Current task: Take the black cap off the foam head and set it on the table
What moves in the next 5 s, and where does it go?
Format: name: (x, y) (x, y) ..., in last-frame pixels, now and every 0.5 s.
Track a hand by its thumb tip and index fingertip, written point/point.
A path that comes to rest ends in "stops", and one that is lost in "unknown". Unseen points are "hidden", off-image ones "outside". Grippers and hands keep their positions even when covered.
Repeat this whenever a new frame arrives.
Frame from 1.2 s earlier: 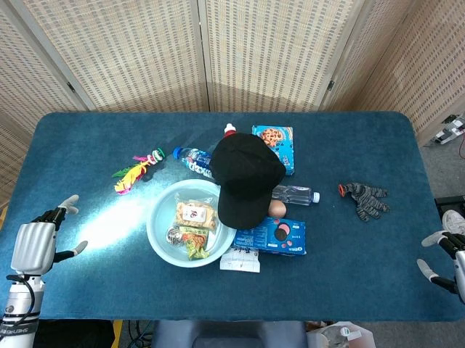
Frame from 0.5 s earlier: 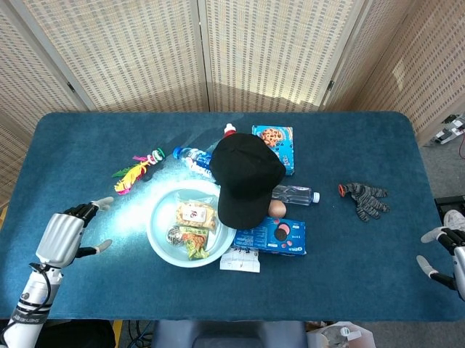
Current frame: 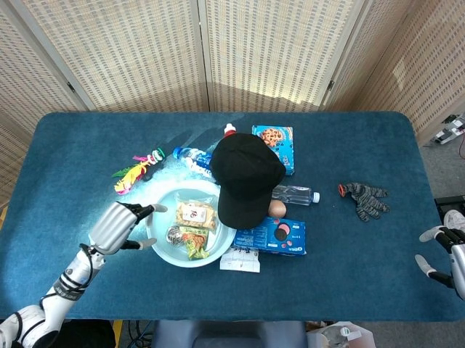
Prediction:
black baseball cap: (246, 178) (246, 178) (246, 178) (246, 178) (246, 178) (246, 178) (246, 178) (246, 175) (245, 166) (242, 159) (240, 164)
left robot hand: (155, 240)/(166, 210) (192, 240)/(200, 219) (213, 236)/(216, 221) (223, 233)/(226, 219) (230, 233)/(231, 218) (234, 233)/(232, 218) (236, 231)/(234, 216) (236, 226)/(236, 212) (228, 214)/(229, 202) (213, 202)/(215, 192) (203, 199)/(206, 190)
right robot hand: (416, 256)/(421, 239) (417, 256)/(421, 239) (418, 256)/(422, 240) (421, 259)/(426, 243) (426, 261)/(431, 245) stops

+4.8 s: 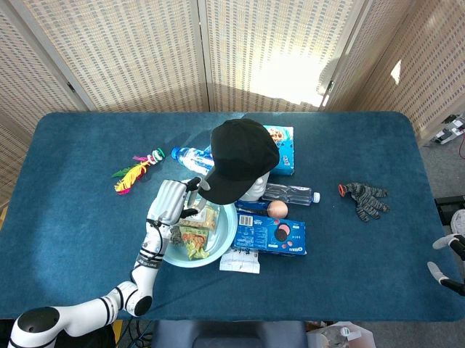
black baseball cap: (240, 160) (239, 168) (238, 164) (239, 147) (239, 134) (217, 115) (154, 105) (115, 132) (120, 151) (122, 165) (118, 176)
left robot hand: (206, 199)/(209, 189) (198, 197)/(202, 190) (194, 178)/(198, 172) (201, 154)/(204, 147) (208, 132)/(210, 125) (181, 107)/(182, 100) (118, 102)/(116, 95) (86, 133)/(87, 126) (100, 173)/(102, 161) (110, 194)/(113, 181) (100, 210)/(104, 194)
right robot hand: (428, 263)/(434, 246) (426, 262)/(431, 246) (424, 261)/(429, 245) (426, 262)/(431, 246) (429, 262)/(434, 246) (431, 263)/(437, 246) (426, 261)/(432, 245) (421, 259)/(424, 243) stops

